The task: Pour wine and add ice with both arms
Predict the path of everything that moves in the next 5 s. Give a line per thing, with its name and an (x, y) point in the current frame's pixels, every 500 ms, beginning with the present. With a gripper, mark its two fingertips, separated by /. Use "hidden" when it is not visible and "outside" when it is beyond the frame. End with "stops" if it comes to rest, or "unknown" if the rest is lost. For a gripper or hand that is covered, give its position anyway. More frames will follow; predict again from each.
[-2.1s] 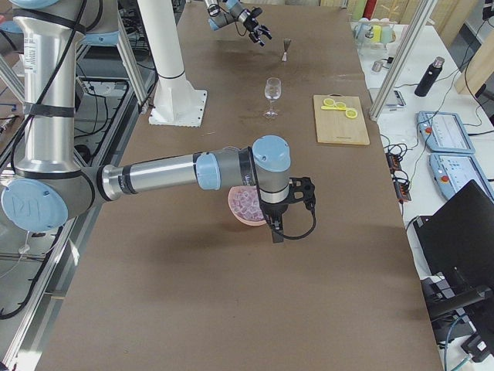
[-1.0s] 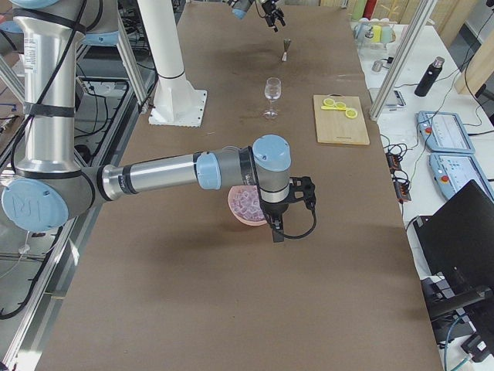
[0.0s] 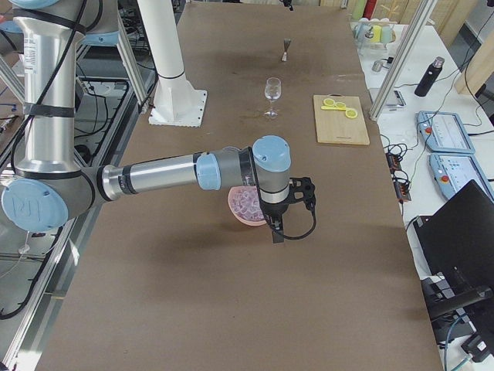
robot's left gripper: outside/(291, 11) outside/(293, 3) outside/(281, 6) outside/(281, 1) outside stops
robot's right gripper: (273, 214)/(277, 240) (273, 215)/(277, 241) (273, 215)/(277, 241) (273, 215)/(277, 241) (277, 203)/(279, 228) (273, 175)/(271, 198) (268, 172)/(264, 191) (268, 184)/(264, 202) (267, 193)/(263, 210) (260, 196)/(257, 212) (256, 198)/(254, 209)

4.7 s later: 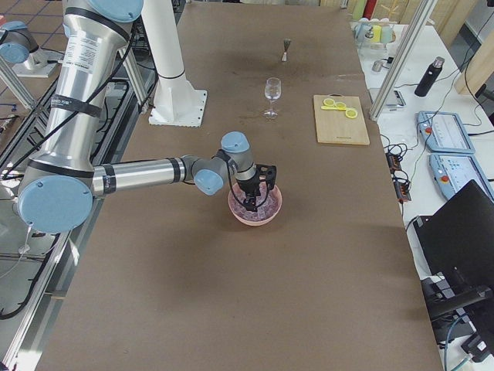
clear ice cube: (252, 208) (252, 208) (252, 208) (252, 208) (252, 208) (252, 208) (255, 200) (259, 186) (264, 171) (276, 140) (283, 111)
robot's right gripper: (259, 197)/(256, 212) (255, 199)/(253, 204) (254, 199)/(254, 199) (255, 195)/(254, 200) (255, 193)/(252, 209) (255, 197)/(252, 210) (255, 199)/(254, 206) (257, 193)/(256, 198) (266, 165)/(266, 171) (281, 131)/(281, 136) (286, 102)/(286, 107)

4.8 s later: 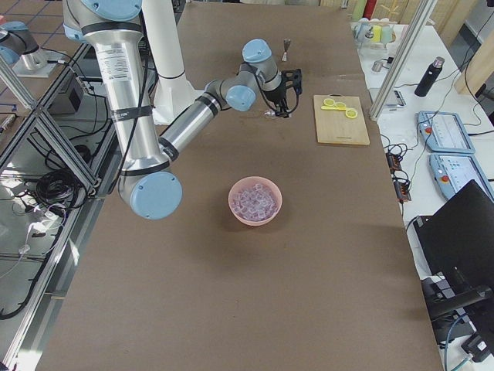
clear ice cube: (286, 117) (280, 101) (275, 86) (273, 84) (272, 81) (270, 80) (271, 81) (272, 82) (272, 88) (272, 94) (272, 94)
robot's right gripper: (287, 112)/(287, 118) (282, 93)/(281, 97) (276, 84)/(275, 88) (275, 79)/(274, 82) (273, 78)/(271, 82) (272, 78)/(270, 82) (273, 77)/(272, 81) (273, 80)/(272, 83) (274, 78)/(273, 82) (277, 68)/(273, 80) (292, 64)/(288, 78)

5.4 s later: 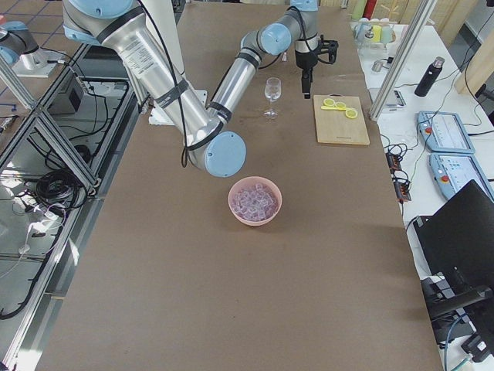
robot's right gripper: (309, 83)/(307, 98) (312, 133)/(316, 152) (287, 197)/(293, 220) (246, 240)/(247, 267) (240, 243)/(239, 270) (240, 246)/(240, 273) (244, 241)/(245, 267) (244, 238)/(246, 265) stops

